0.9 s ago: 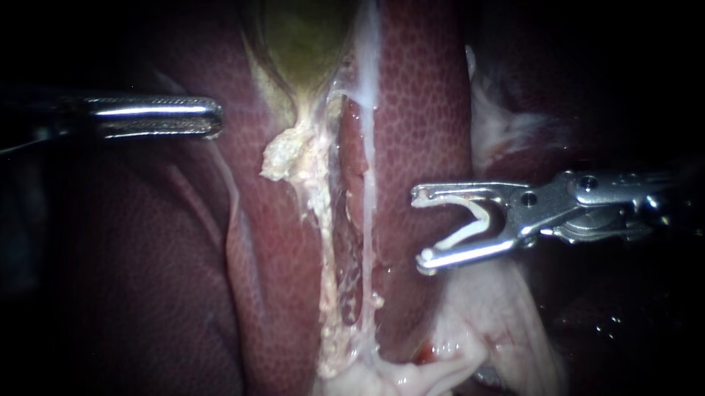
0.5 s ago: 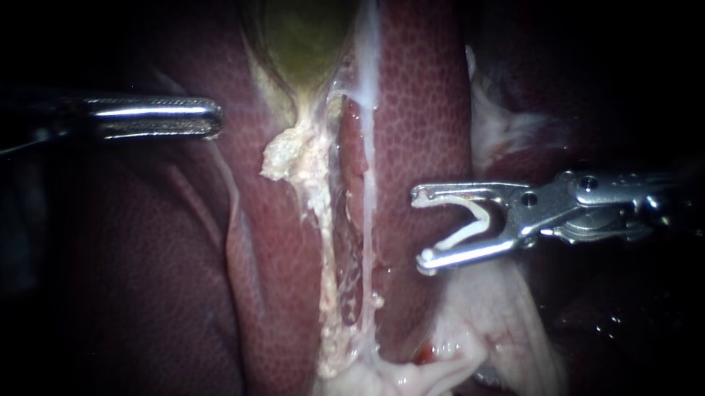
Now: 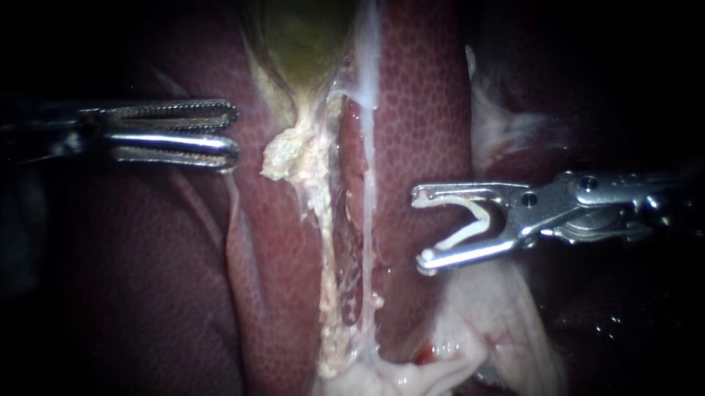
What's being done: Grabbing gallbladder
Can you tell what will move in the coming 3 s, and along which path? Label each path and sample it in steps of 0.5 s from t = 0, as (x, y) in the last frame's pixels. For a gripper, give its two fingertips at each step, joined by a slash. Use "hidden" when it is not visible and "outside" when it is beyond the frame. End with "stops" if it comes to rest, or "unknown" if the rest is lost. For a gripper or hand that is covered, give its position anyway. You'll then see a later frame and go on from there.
left gripper: (236, 111)/(237, 154) (265, 121)/(267, 170) (294, 131)/(297, 186) (310, 159)/(311, 169) (296, 157)/(297, 167) (262, 130)/(263, 140) (239, 117)/(240, 127)

